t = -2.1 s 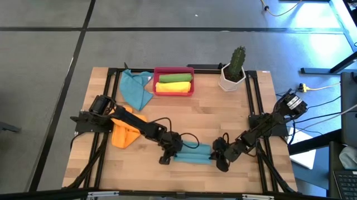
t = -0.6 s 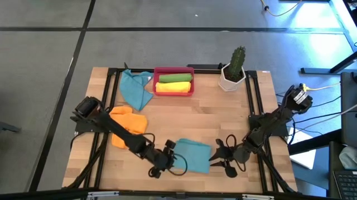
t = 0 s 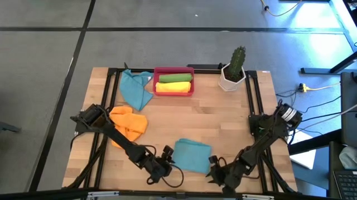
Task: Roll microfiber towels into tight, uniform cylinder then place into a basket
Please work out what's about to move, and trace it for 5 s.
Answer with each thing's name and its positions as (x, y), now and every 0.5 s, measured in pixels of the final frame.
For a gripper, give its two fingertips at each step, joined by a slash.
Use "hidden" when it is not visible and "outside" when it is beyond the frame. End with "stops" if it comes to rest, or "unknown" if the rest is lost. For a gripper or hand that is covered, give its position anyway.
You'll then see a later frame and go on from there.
robot's left gripper: (175, 163)/(172, 168) (175, 163)/(173, 168) (176, 162)/(173, 167) (178, 159)/(175, 164) (178, 157)/(176, 161) (177, 161)/(177, 161) (177, 169)/(177, 169) (178, 166)/(178, 166) (177, 166)/(177, 166) (175, 162)/(175, 162) (174, 161)/(174, 161)
robot's right gripper: (208, 182)/(206, 177) (206, 183)/(202, 173) (205, 176)/(203, 168) (206, 172)/(204, 164) (206, 169)/(205, 166) (206, 167)/(206, 166) (210, 168)/(210, 168) (210, 172)/(210, 172) (210, 165)/(210, 165) (209, 166)/(209, 165) (210, 169)/(209, 164)

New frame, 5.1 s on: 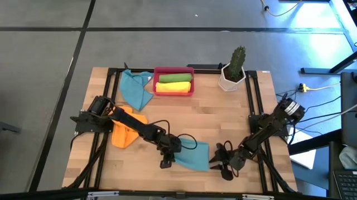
folded teal towel: (192, 154) (192, 154) (192, 154) (192, 154) (192, 154) (192, 156) (192, 156) (192, 152) (192, 147) (192, 142) (192, 139)
robot's left gripper: (174, 161)/(174, 161) (175, 162)/(175, 162) (175, 161)/(175, 161) (175, 162)/(175, 162) (175, 162)/(175, 162) (174, 164)/(174, 164) (174, 168)/(174, 168) (176, 163)/(176, 163) (174, 156)/(174, 156) (174, 149)/(174, 150) (176, 140)/(175, 144)
robot's right gripper: (210, 169)/(209, 163) (208, 176)/(206, 169) (205, 176)/(203, 169) (206, 171)/(204, 161) (207, 170)/(205, 165) (208, 168)/(208, 167) (210, 172)/(210, 172) (211, 164)/(211, 164) (208, 155)/(208, 155) (208, 151)/(208, 150) (208, 151)/(208, 151)

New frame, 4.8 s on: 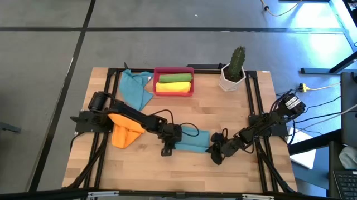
folded teal towel: (192, 139) (192, 139) (192, 139) (192, 139) (192, 138) (192, 139) (192, 139) (192, 139) (193, 139) (193, 142) (191, 146)
robot's left gripper: (175, 146)/(175, 149) (179, 146)/(178, 150) (178, 147)/(177, 151) (183, 145)/(180, 152) (184, 140)/(181, 146) (184, 147)/(180, 153) (184, 143)/(181, 149) (185, 142)/(182, 146) (183, 144)/(183, 145) (182, 147)/(182, 147) (181, 154)/(181, 154)

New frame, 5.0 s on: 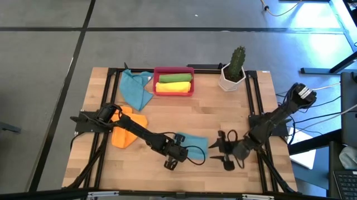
folded teal towel: (191, 146) (192, 147) (192, 149) (192, 151) (192, 153) (194, 154) (194, 156) (194, 157) (194, 158) stops
robot's left gripper: (181, 154)/(181, 154) (183, 155)/(183, 155) (184, 159)/(184, 159) (183, 161)/(183, 161) (183, 162)/(183, 162) (184, 163)/(184, 163) (185, 163)/(185, 163) (186, 165)/(186, 165) (185, 167)/(185, 167) (183, 168)/(183, 168) (183, 168)/(183, 168)
robot's right gripper: (210, 158)/(208, 149) (203, 167)/(201, 159) (206, 160)/(204, 153) (206, 158)/(205, 154) (208, 160)/(207, 154) (207, 169)/(205, 161) (207, 167)/(205, 160) (207, 167)/(205, 161) (206, 166)/(205, 160) (205, 165)/(204, 162) (205, 166)/(205, 165)

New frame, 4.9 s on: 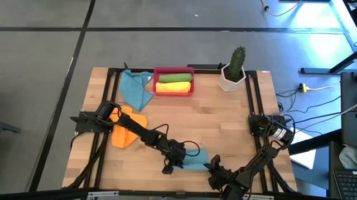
robot's left gripper: (183, 168)/(183, 168) (183, 166)/(182, 168) (181, 159)/(180, 163) (177, 166)/(176, 170) (177, 163)/(176, 167) (181, 160)/(179, 164) (184, 156)/(182, 160) stops
robot's right gripper: (205, 166)/(205, 165) (204, 166)/(204, 165) (204, 167)/(204, 166) (200, 168)/(200, 167) (202, 167)/(202, 166) (203, 163)/(203, 162) (203, 163)/(203, 162) (203, 164)/(203, 163) (206, 161)/(205, 156) (205, 164)/(202, 156) (202, 165)/(202, 164)

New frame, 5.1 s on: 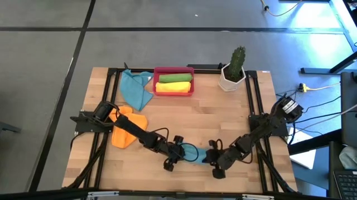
robot's right gripper: (203, 163)/(203, 162) (205, 156)/(205, 155) (206, 156)/(206, 155) (205, 155)/(205, 155) (205, 155)/(205, 155) (205, 156)/(205, 155) (206, 154)/(206, 154) (209, 168)/(207, 164) (206, 166)/(204, 158) (206, 160)/(204, 153) (206, 159)/(204, 150)

